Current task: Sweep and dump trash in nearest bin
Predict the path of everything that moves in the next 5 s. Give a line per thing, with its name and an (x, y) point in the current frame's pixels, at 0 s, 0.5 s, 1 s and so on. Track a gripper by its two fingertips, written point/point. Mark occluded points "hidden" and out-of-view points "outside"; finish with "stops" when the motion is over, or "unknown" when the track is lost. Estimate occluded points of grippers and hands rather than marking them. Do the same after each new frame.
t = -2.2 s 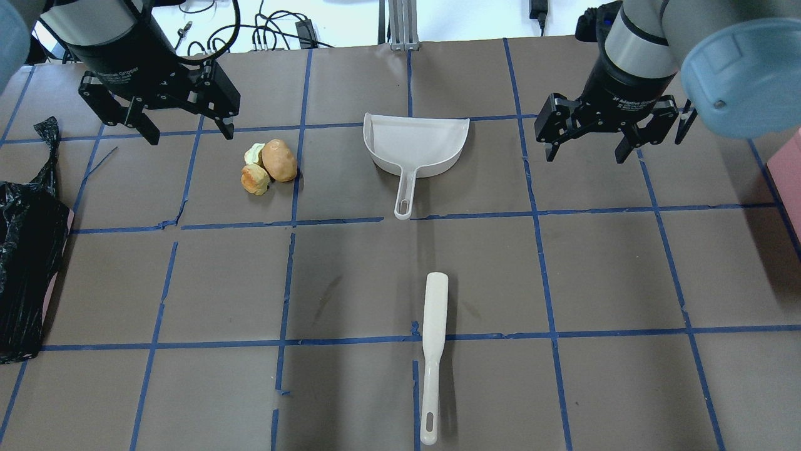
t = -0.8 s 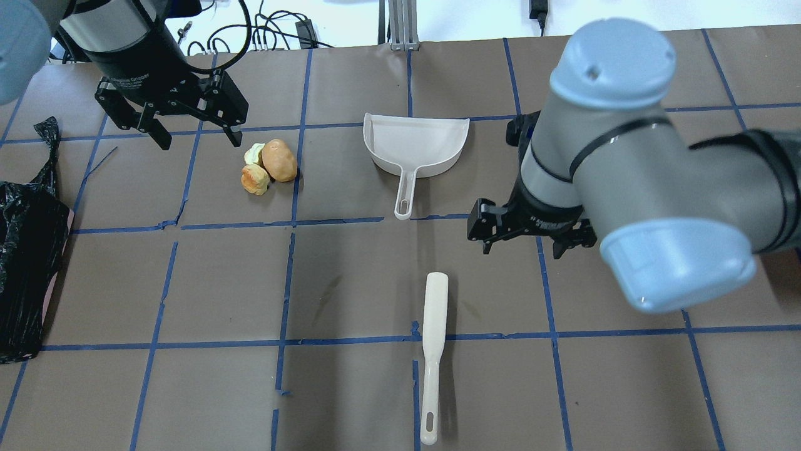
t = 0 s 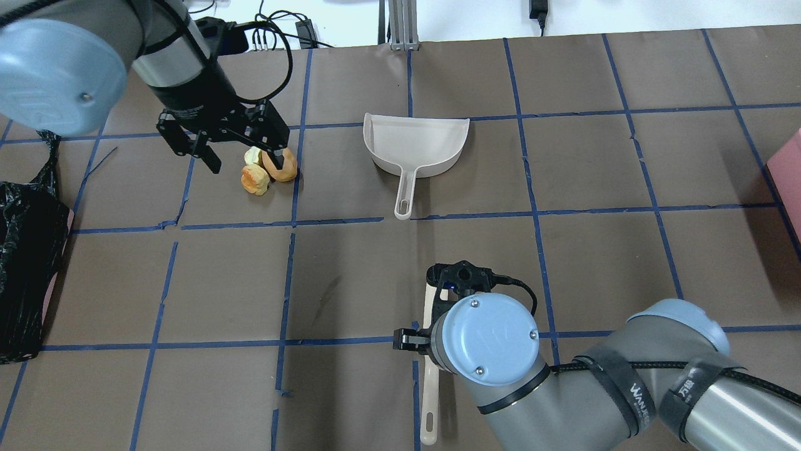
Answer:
white dustpan: (414, 153) (414, 153) (414, 153) (414, 153) (414, 153) (414, 153) (414, 152) (411, 149) (409, 146) (382, 131) (333, 111)
white brush: (433, 355) (433, 355) (433, 355) (433, 355) (433, 355) (433, 355) (433, 355) (433, 355) (433, 355) (431, 353) (424, 341)
robot's left gripper: (220, 170)/(278, 166) (289, 163)/(339, 164) (346, 163)/(393, 167) (383, 185)/(429, 189) (391, 195)/(436, 197) (390, 199)/(430, 201) (391, 199)/(423, 200) (395, 201)/(421, 203) (399, 199)/(415, 199) (366, 172)/(383, 173) (292, 157)/(308, 160)
robot's right gripper: (414, 342)/(469, 347) (411, 364)/(464, 372) (400, 376)/(453, 384) (401, 387)/(454, 393) (404, 390)/(457, 396) (413, 398)/(467, 405) (403, 389)/(457, 396) (400, 384)/(453, 391) (402, 387)/(451, 393) (420, 391)/(435, 393) (413, 376)/(428, 378)

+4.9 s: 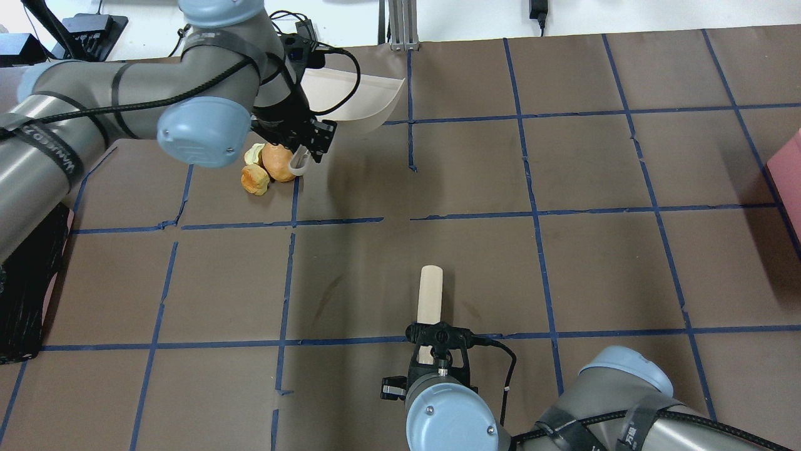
white dustpan: (340, 110) (289, 116) (224, 128) (164, 156) (147, 178) (157, 185) (176, 183) (187, 183) (190, 182) (190, 182) (199, 179)
white brush: (427, 351) (410, 286) (389, 213) (364, 164) (343, 158) (322, 165) (299, 172) (265, 187) (223, 190) (205, 188) hidden
brown potato-like roll: (279, 160) (279, 160) (279, 160) (279, 160) (279, 160) (279, 160) hidden hidden hidden hidden (213, 174)
golden bread chunk: (255, 179) (255, 179) (255, 179) (255, 179) (255, 179) (255, 179) (253, 180) hidden hidden hidden (213, 203)
robot's left gripper: (301, 157)/(318, 159) (237, 159)/(251, 165) (148, 170)/(159, 180) (64, 190)/(69, 203) (50, 198)/(50, 211) (80, 188)/(78, 200) (98, 186)/(97, 198) (107, 188)/(106, 200) (110, 187)/(108, 200) (110, 188)/(109, 200) (116, 186)/(116, 199)
robot's right gripper: (416, 382)/(431, 384) (394, 325)/(410, 326) (382, 250)/(398, 251) (348, 187)/(363, 187) (331, 189)/(344, 189) (317, 181)/(330, 181) (298, 190)/(311, 190) (268, 216)/(281, 216) (221, 222)/(234, 222) (196, 224)/(210, 223) (257, 183)/(271, 182)

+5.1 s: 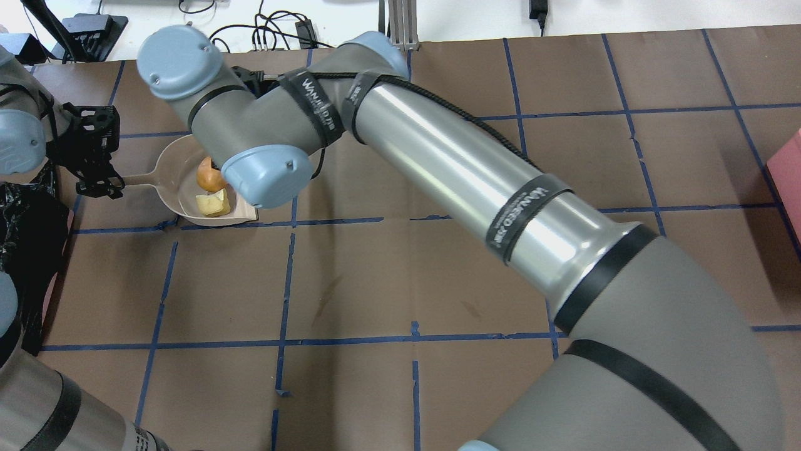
white dustpan: (200, 179) (175, 156) (149, 133) (82, 129) (5, 170) hidden hidden hidden hidden hidden hidden
white brush: hidden hidden (422, 241) (414, 279) (404, 325) (412, 308) (419, 295) (420, 314) (422, 331) (422, 336) (422, 338)
brown potato-like roll: (213, 174) (181, 153) (150, 132) (70, 142) hidden hidden hidden hidden hidden hidden hidden
golden bread chunk: (213, 203) (189, 181) (165, 159) (94, 158) hidden hidden hidden hidden hidden hidden hidden
pale yellow food scrap: hidden hidden (148, 88) (82, 98) hidden hidden hidden hidden hidden hidden hidden
robot's left gripper: (118, 186)/(118, 198) (127, 177)/(127, 189) (90, 170)/(93, 182) (6, 184)/(11, 196) outside outside outside outside outside outside outside
robot's right gripper: (267, 180)/(282, 179) (349, 173)/(364, 172) (387, 240)/(403, 242) (405, 328)/(422, 330) (402, 357)/(418, 355) (413, 337)/(428, 334) (417, 326)/(432, 325) (420, 350)/(436, 349) (417, 367)/(433, 366) stops

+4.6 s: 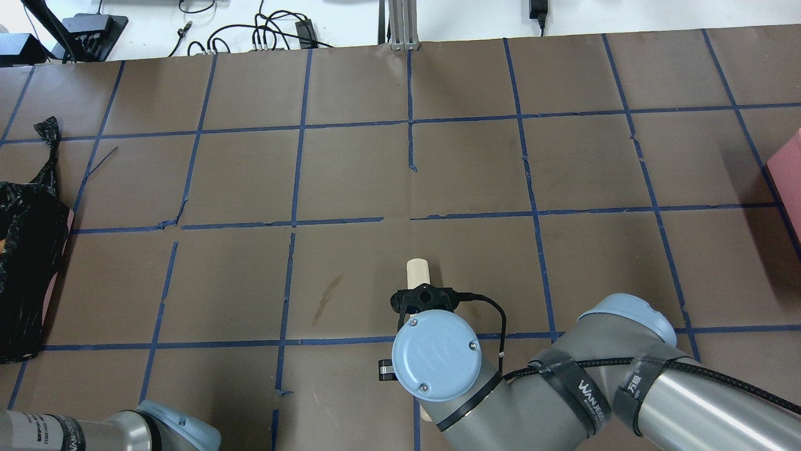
white dustpan: hidden hidden hidden hidden hidden hidden hidden hidden (10, 120) (57, 106) (163, 88)
robot's left gripper: outside outside outside outside outside outside outside outside outside outside (78, 121)/(89, 135)
robot's right gripper: (418, 372)/(433, 371) (418, 373)/(433, 372) (417, 373)/(432, 372) (416, 374)/(432, 373) (414, 374)/(434, 373) (392, 356)/(448, 352) (410, 305)/(467, 298) (434, 234)/(496, 229) (472, 149)/(541, 151) (523, 120)/(593, 125) (550, 134)/(617, 141)

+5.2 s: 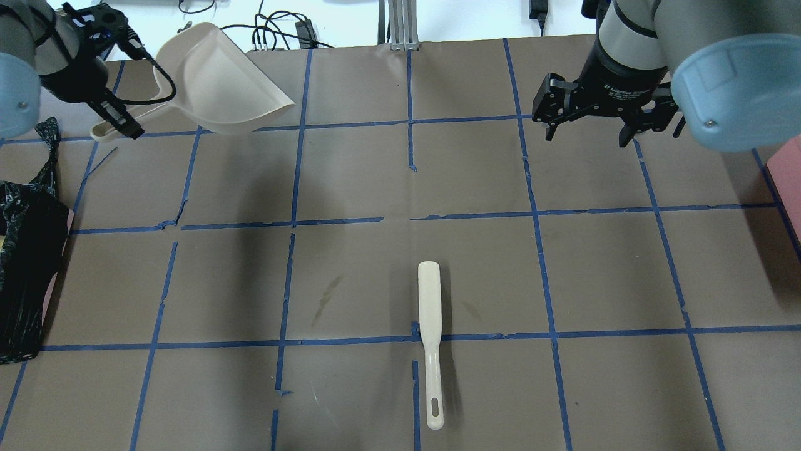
white dustpan: (208, 83) (272, 92) (331, 106) (369, 118) (390, 129) (410, 139) (414, 143) (416, 147) stops
robot's left gripper: (125, 124)/(137, 136) (223, 132)/(237, 139) (306, 148)/(322, 152) (354, 170)/(370, 170) (384, 184)/(399, 185) (394, 189)/(409, 189) (403, 194)/(419, 193) (403, 197)/(419, 197) (343, 171)/(391, 169) (225, 157)/(283, 154) (159, 134)/(226, 133)
robot's right gripper: (551, 135)/(619, 141) (550, 131)/(618, 137) (549, 140)/(616, 143) (551, 152)/(617, 150) stops

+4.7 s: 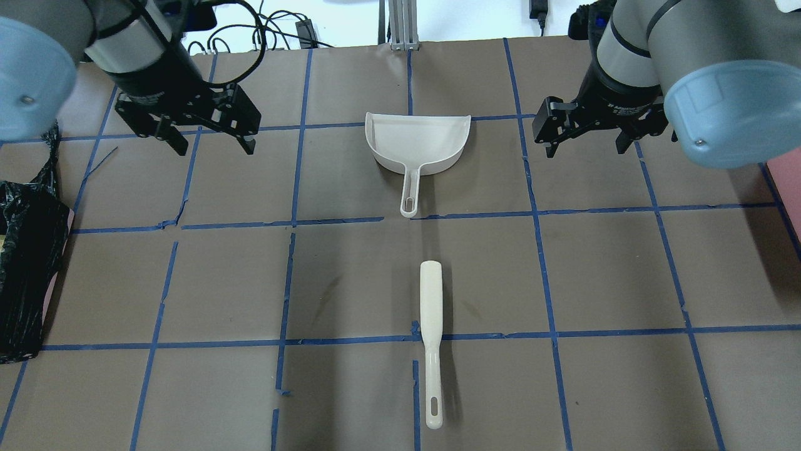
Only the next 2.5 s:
robot's left gripper: (193, 152)/(254, 150) (159, 136)/(226, 135) (159, 149)/(227, 145) (154, 147)/(223, 143) (150, 140)/(219, 136) (147, 133)/(217, 129)

